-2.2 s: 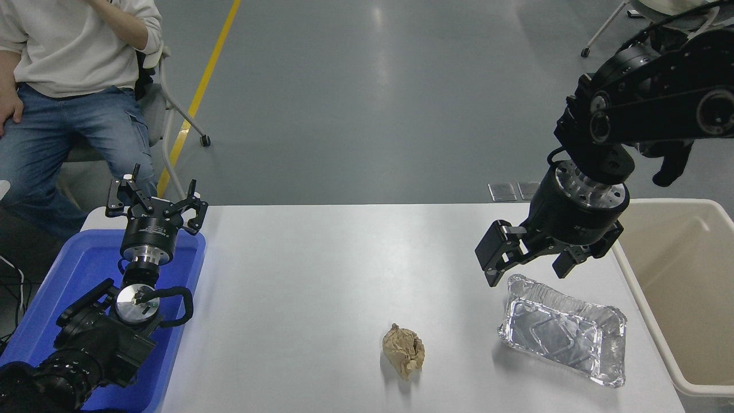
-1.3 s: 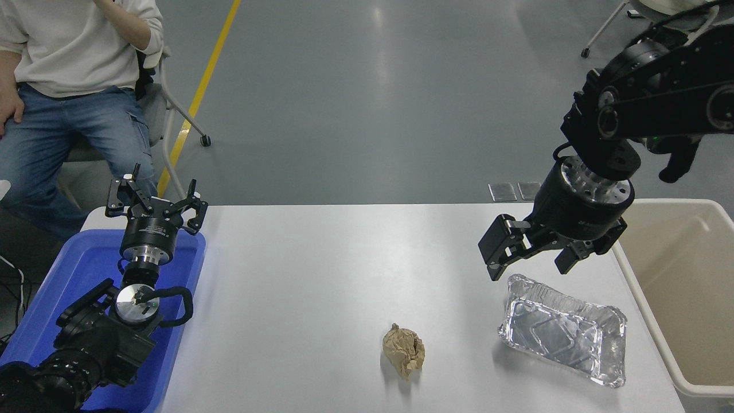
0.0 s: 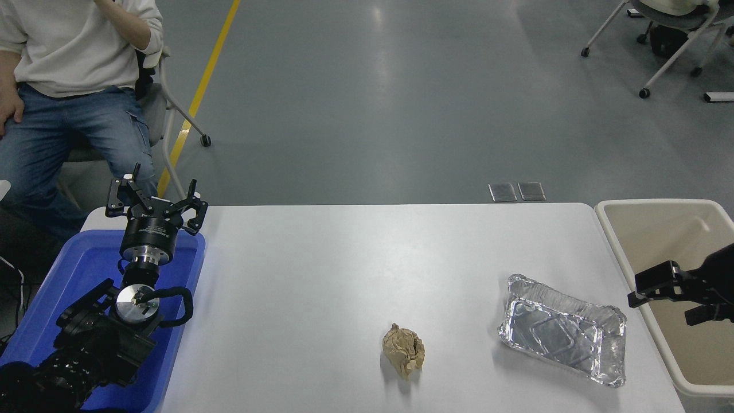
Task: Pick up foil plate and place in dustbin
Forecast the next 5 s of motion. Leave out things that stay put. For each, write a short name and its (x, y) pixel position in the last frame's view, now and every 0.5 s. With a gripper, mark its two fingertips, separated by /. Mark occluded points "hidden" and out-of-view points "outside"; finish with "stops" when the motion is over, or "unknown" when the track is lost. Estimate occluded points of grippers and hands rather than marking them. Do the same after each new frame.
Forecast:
aluminium foil tray: (563, 329) (563, 329) (563, 329) (563, 329) (563, 329) (560, 330) (556, 332) (580, 305) (617, 279) (651, 240) (690, 173)
robot's right gripper: (634, 303)/(689, 320) (632, 318)/(685, 329) (611, 332)/(661, 342) (609, 343)/(658, 351) (608, 347)/(639, 353) (613, 352)/(613, 352) (609, 349)/(609, 349) (631, 320)/(631, 320) (681, 289)/(681, 289) (722, 254)/(722, 254) outside

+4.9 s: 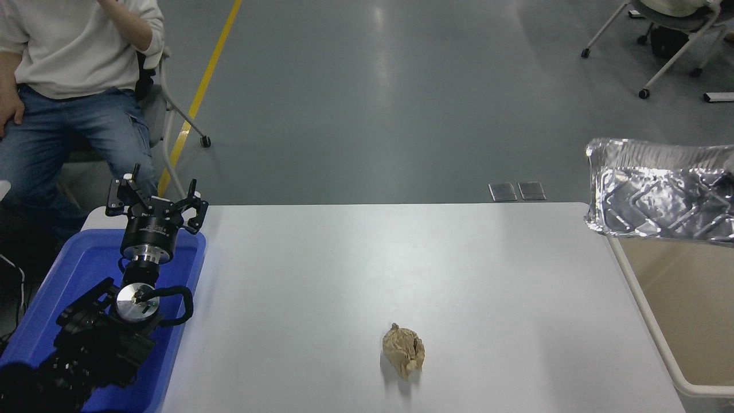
aluminium foil tray: (679, 192) (733, 100) (733, 101) (733, 173) (732, 243) (702, 273) hidden hidden hidden hidden hidden
robot's right gripper: outside outside outside outside outside outside outside (722, 275)/outside (651, 221)/(685, 254) (597, 214)/(638, 236) (575, 202)/(622, 215)

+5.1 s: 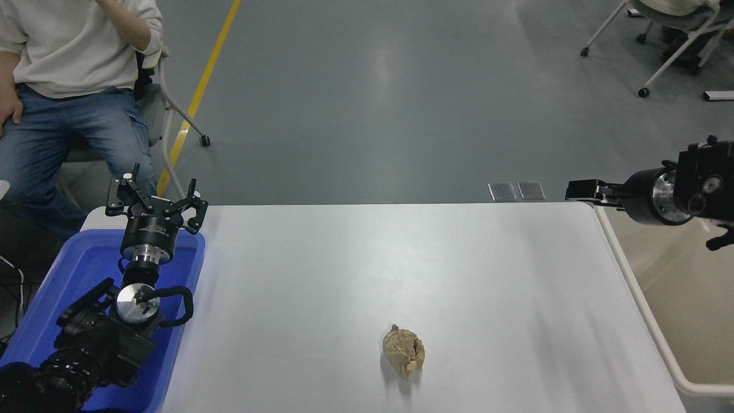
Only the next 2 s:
robot's right gripper: (573, 199)/(621, 210) (553, 183)/(604, 185) (522, 197)/(574, 188) (476, 225)/(529, 216) (503, 245)/(561, 233)

